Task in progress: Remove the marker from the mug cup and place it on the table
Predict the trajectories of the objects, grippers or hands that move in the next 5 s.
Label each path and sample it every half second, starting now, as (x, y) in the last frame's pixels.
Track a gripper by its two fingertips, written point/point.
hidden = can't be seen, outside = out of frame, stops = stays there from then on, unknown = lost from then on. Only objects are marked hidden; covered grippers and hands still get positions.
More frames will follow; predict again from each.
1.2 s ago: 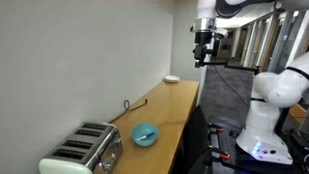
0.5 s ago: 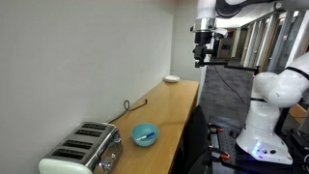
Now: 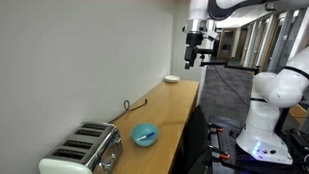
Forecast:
gripper: (191, 67)/(187, 69) (172, 80)/(169, 84) (163, 96)/(166, 102) (161, 98)/(168, 106) (160, 101)/(167, 108) (148, 112)/(155, 119) (140, 119)/(147, 126) (139, 122)/(145, 129) (138, 124)/(145, 131) (138, 127)/(144, 135) (140, 130)/(146, 138)

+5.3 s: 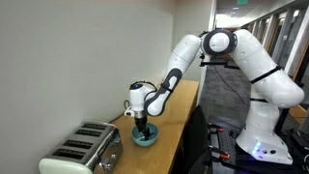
blue and white marker: (146, 137) (145, 136) (144, 135) (143, 133) (146, 126) (151, 116) (153, 114) (152, 116) (152, 119) (154, 122) (155, 125)
gripper: (140, 132)/(146, 140) (140, 136)/(144, 141) (141, 138)/(142, 139) (140, 136)/(141, 137) (143, 129)/(144, 131) (147, 116)/(148, 118) (151, 115)/(151, 116) (150, 119)/(150, 120) (150, 116)/(150, 117) (152, 113)/(151, 116) (151, 111)/(150, 118)

